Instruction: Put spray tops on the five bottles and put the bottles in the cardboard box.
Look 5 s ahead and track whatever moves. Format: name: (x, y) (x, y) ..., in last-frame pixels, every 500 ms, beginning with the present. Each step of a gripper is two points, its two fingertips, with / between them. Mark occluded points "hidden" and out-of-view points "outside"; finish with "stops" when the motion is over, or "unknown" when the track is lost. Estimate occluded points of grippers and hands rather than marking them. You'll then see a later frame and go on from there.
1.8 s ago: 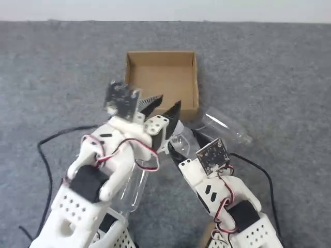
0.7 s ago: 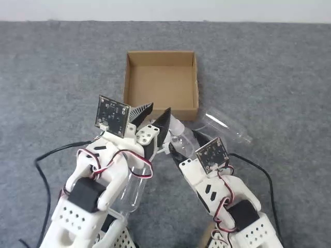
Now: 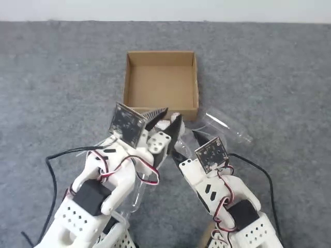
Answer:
clear bottle with white spray top: (183, 140) (182, 139) (180, 138) (180, 134) (180, 135) (185, 133) (190, 132) (193, 131) (195, 128) (196, 117) (189, 89)
clear plastic bottle: (226, 127) (229, 122) (233, 116) stops
left gripper: (168, 107)/(182, 114) (161, 106)/(174, 112) (137, 95)/(152, 99) (132, 94)/(146, 96) (141, 99)/(154, 102) (126, 100)/(140, 101) (111, 101)/(126, 100) (88, 108)/(102, 106) (79, 118)/(91, 116) (75, 121)/(86, 118) (75, 121)/(87, 118)
right gripper: (170, 143)/(192, 130) (169, 143)/(192, 130) (169, 141)/(191, 128) (167, 135)/(189, 123) (165, 134)/(187, 121) (169, 131)/(193, 119) (174, 129)/(198, 117) (176, 127)/(201, 117) (177, 124)/(205, 115) (177, 112)/(207, 103) (169, 84)/(197, 71)

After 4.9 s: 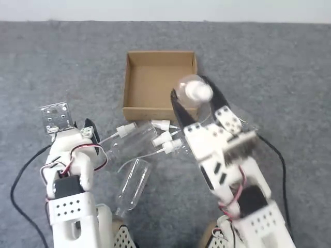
clear bottle with white spray top: (193, 94) (171, 69) (154, 56) (146, 49) (141, 54) (140, 56) (139, 58) stops
right gripper: (173, 89)/(202, 75) (152, 65)/(179, 53) (140, 57)/(163, 46) (133, 48)/(155, 41) (130, 56)/(151, 49) (129, 58)/(150, 51) (128, 60)/(150, 53) (128, 60)/(150, 53) (128, 61)/(150, 54) (128, 61)/(151, 54) (128, 75)/(150, 67)

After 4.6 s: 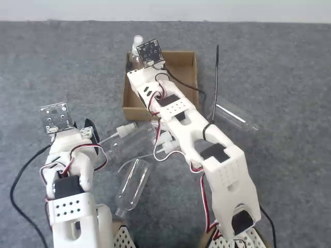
clear bottle with white spray top: (139, 59) (139, 59) (139, 59) (139, 59) (140, 52) (141, 58) stops
right gripper: (128, 61)/(151, 54) (128, 78)/(150, 70) (133, 88)/(149, 81) (133, 89)/(142, 85) (136, 74)/(143, 72) (139, 82)/(146, 79) (143, 87)/(150, 84) (144, 92)/(151, 89) (153, 99)/(160, 96) (164, 113)/(172, 109) (176, 130)/(184, 126)

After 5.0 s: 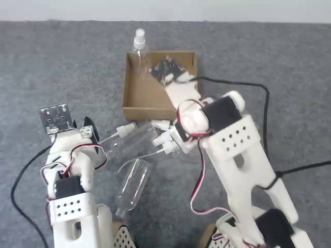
right gripper: (176, 130)/(184, 126) (178, 139)/(184, 132) (180, 148)/(185, 139) (182, 155)/(186, 144) (182, 156)/(187, 140) (182, 157)/(188, 137) (183, 156)/(192, 137) (184, 156)/(194, 137) (182, 154)/(195, 136) stops

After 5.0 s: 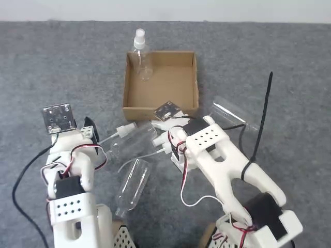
right gripper: (183, 154)/(197, 136) (187, 157)/(199, 137) (190, 160)/(201, 139) (189, 160)/(200, 140) (189, 160)/(200, 141) (186, 158)/(198, 140) (183, 156)/(197, 139) (180, 154)/(195, 138) (179, 153)/(195, 139) (179, 153)/(195, 139) (178, 150)/(196, 137)

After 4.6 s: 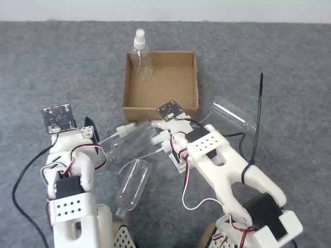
clear plastic bottle: hidden hidden hidden (193, 137) (209, 133) (212, 135) stops
clear plastic bottle: (132, 142) (132, 142) (132, 142) (132, 142) (132, 142) (132, 142) (132, 142) (133, 143) (142, 145) stops
clear plastic bottle: (133, 187) (133, 187) (133, 187) (133, 187) (133, 187) (133, 187) (133, 187) (133, 187) (138, 189) stops
white spray top with tube: (116, 135) (116, 135) (116, 135) (116, 135) (116, 135) (116, 135) (116, 135) (116, 135) (118, 135) (119, 135) (121, 140)
left gripper: (74, 119)/(86, 116) (74, 119)/(86, 116) (74, 119)/(86, 116) (74, 118)/(86, 115) (71, 114)/(84, 111) (87, 118)/(99, 121) (98, 122)/(108, 130) (112, 129)/(121, 139) (119, 133)/(129, 142) (120, 134)/(129, 143) (118, 139)/(126, 148)
right gripper: (179, 153)/(195, 139) (178, 150)/(197, 137) (176, 146)/(198, 134) (177, 141)/(202, 131) (193, 134)/(218, 132) (196, 135)/(221, 134) (198, 135)/(223, 134) stops

